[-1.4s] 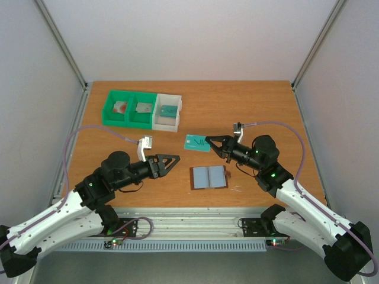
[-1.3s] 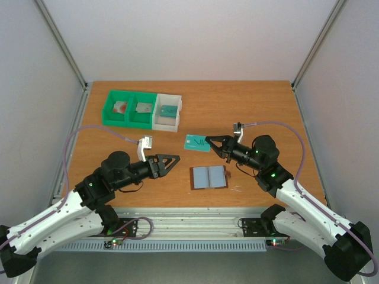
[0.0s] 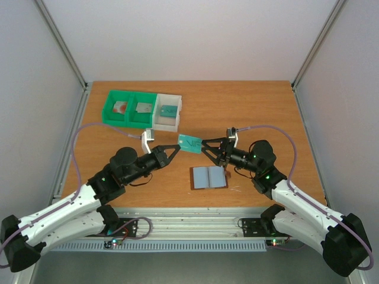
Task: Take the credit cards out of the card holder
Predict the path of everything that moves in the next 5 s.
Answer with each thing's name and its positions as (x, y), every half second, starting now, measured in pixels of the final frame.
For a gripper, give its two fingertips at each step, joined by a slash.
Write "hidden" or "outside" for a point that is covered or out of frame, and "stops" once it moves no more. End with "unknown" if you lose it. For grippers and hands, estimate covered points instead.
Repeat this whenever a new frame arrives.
teal credit card: (190, 144) (165, 131) (158, 122) (163, 107) (166, 108) (168, 109) stops
robot's left gripper: (179, 146)/(179, 146) (156, 133)/(156, 133) (152, 118)/(152, 118) (159, 106)/(159, 106) (163, 105)/(163, 105) (165, 106)/(165, 106) (165, 106)/(166, 106) (161, 105)/(168, 102) (149, 103)/(167, 97) (143, 125)/(161, 121) (139, 147)/(155, 146)
robot's right gripper: (201, 146)/(203, 146) (201, 158)/(208, 154) (206, 163)/(215, 155) (205, 162)/(215, 154) (206, 161)/(217, 152) (206, 159)/(218, 150) (206, 159)/(218, 150) (208, 159)/(221, 151) (214, 160)/(228, 151) (220, 157)/(238, 147) (222, 155)/(241, 146)

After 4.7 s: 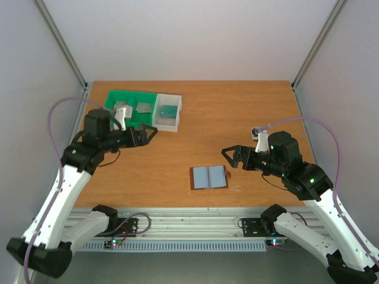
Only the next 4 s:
robot's left gripper: (140, 132)/(158, 130) (141, 152)/(156, 151) (136, 156)/(153, 154) (130, 157)/(147, 157) stops
robot's right gripper: (221, 156)/(239, 147) (221, 157)/(240, 148) (203, 177)/(219, 166) (192, 182)/(208, 169) (193, 179)/(203, 172) (197, 178)/(207, 172) (204, 177)/(207, 175) (202, 173)/(208, 169) (205, 164)/(226, 153)

